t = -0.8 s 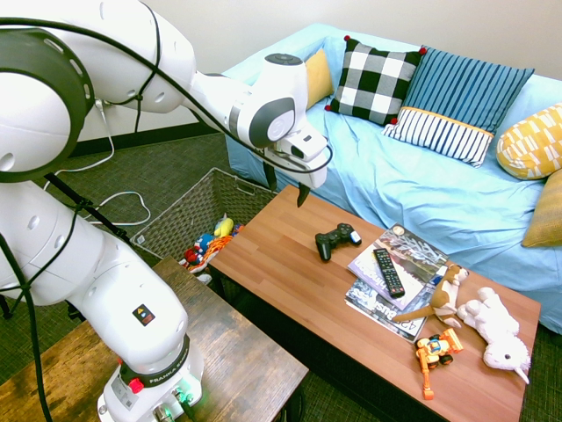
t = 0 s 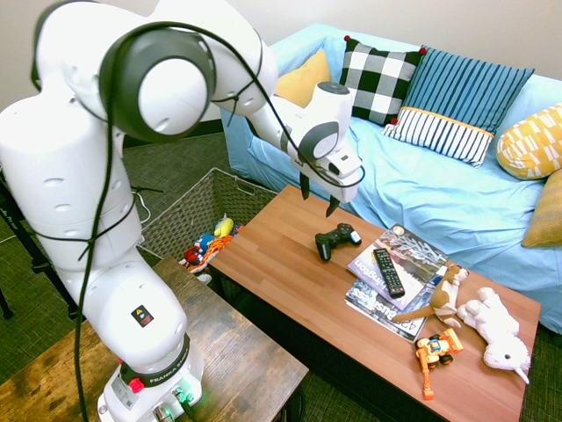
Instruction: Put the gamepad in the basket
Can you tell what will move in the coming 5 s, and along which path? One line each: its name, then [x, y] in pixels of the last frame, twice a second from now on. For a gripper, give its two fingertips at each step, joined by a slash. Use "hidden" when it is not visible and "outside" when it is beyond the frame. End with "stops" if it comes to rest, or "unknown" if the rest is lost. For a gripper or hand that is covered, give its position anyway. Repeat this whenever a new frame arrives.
black gamepad: [337, 240] [337, 240] [337, 240] [337, 240] [337, 240] [341, 238] [329, 208] [261, 172] [221, 168] [204, 178] [203, 201]
gripper: [328, 213]/[308, 197] [334, 213]/[317, 199] [341, 229]/[327, 215] [344, 243]/[331, 227] [343, 248]/[331, 232] [342, 247]/[333, 236] [343, 217]/[333, 207] [273, 171]/[260, 165] [233, 159]/[220, 154] [210, 179]/[199, 174] [210, 199]/[200, 194]

